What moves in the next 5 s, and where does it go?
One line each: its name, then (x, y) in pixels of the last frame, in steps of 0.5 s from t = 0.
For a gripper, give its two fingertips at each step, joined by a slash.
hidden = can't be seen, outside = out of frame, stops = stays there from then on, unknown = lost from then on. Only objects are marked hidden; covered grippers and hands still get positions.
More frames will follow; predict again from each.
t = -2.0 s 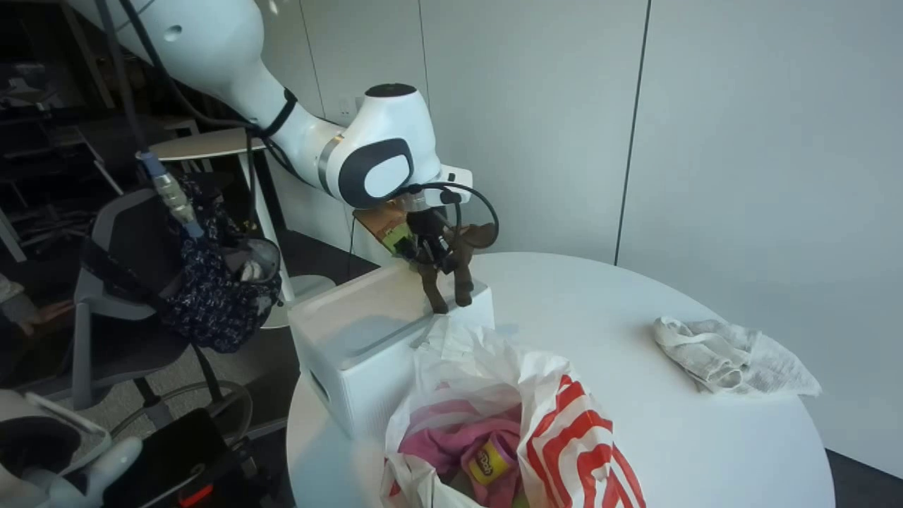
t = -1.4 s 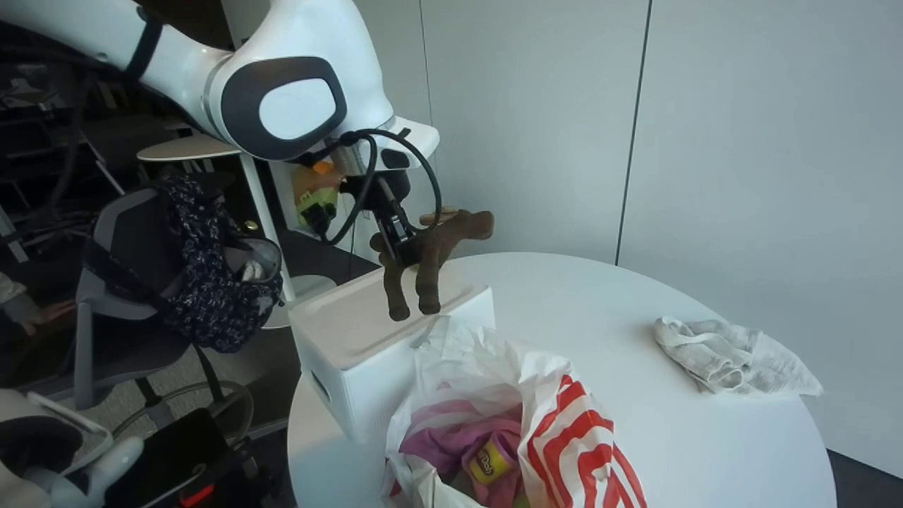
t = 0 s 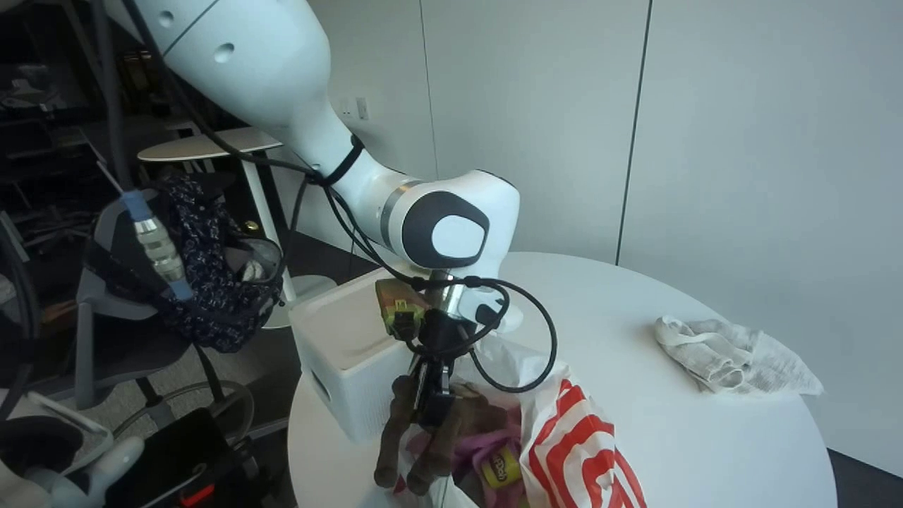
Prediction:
brown plush moose: (430, 429) (460, 407) (471, 407) (473, 419) (475, 430) stops
gripper: (413, 430)/(413, 429) (453, 411)/(452, 410) (462, 393)/(461, 391) (472, 433)/(471, 432) (449, 451)/(444, 437) (405, 375)/(396, 364) (396, 283)/(381, 273) (405, 236)/(387, 219) (407, 243)/(394, 224) (405, 247)/(403, 229) (415, 251)/(416, 233)

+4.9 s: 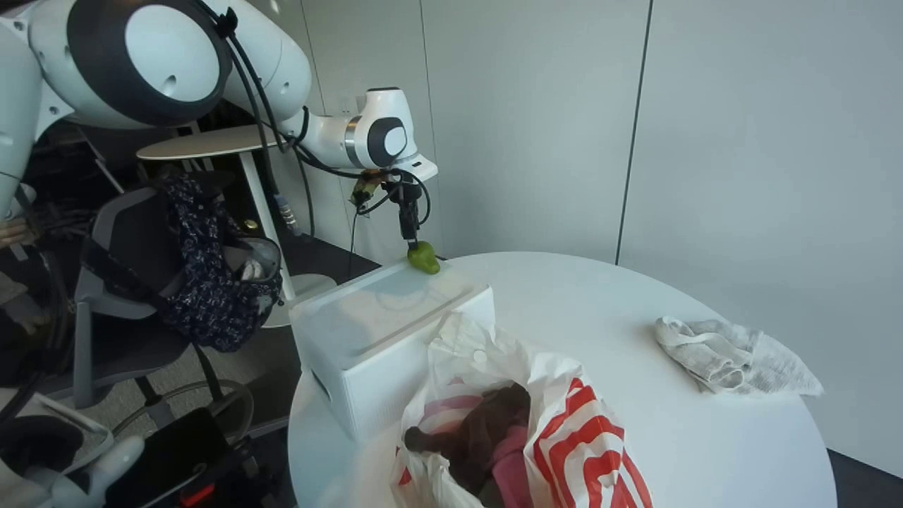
green pear: (423, 257) (423, 257) (425, 257) (428, 258) (432, 246) (434, 224) (416, 289) (407, 399) (461, 419) (488, 420) hidden
gripper: (414, 249)/(415, 231) (415, 257)/(417, 240) (417, 260)/(420, 244) (419, 267)/(422, 255) (426, 254)/(428, 243) (425, 233)/(431, 222) (383, 275)/(398, 263) (368, 415)/(393, 391) (439, 438)/(452, 408) (469, 437)/(475, 406) (472, 399)/(476, 365)

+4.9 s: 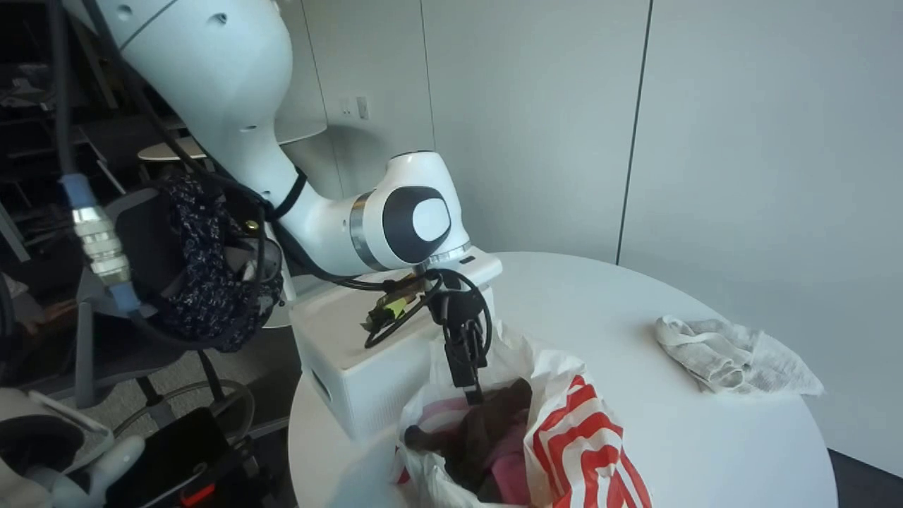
gripper: (476, 405)/(480, 371) (412, 381)/(414, 344) (390, 411)/(373, 372) (407, 421)/(369, 394) (432, 415)/(383, 405) (436, 428)/(388, 424) (414, 437)/(394, 433) (391, 439)/(389, 438) (390, 423)/(388, 422) (401, 374)/(398, 372) (409, 383)/(395, 371)

